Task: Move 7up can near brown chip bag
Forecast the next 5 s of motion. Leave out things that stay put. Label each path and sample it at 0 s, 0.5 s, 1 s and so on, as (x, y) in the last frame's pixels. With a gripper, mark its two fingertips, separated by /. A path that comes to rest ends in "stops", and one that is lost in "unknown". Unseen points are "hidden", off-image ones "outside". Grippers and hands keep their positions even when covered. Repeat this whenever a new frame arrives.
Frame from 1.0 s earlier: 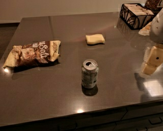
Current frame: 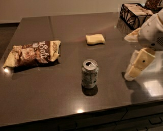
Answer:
silver-green 7up can: (90, 74) (90, 74) (90, 74) (90, 74) (90, 74) (90, 74) (89, 71) (85, 66) (76, 60) (67, 57) (61, 58)
robot gripper with yellow fingers: (128, 78)/(125, 39) (110, 83)/(111, 43) (97, 86)/(99, 46) (88, 90)/(91, 48) (86, 91)/(89, 51) (83, 83)/(85, 59) (81, 75)/(83, 58) (77, 68)/(79, 53) (68, 61)/(70, 48) (58, 58)/(62, 46) (51, 59)/(55, 46)

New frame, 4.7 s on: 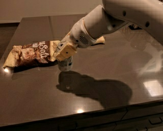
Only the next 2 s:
silver-green 7up can: (64, 57) (59, 58) (57, 60) (56, 62) (55, 63)
robot gripper with yellow fingers: (55, 57)/(59, 45) (50, 60)/(54, 47) (47, 64)/(52, 45) (45, 68)/(52, 42) (43, 73)/(52, 38)

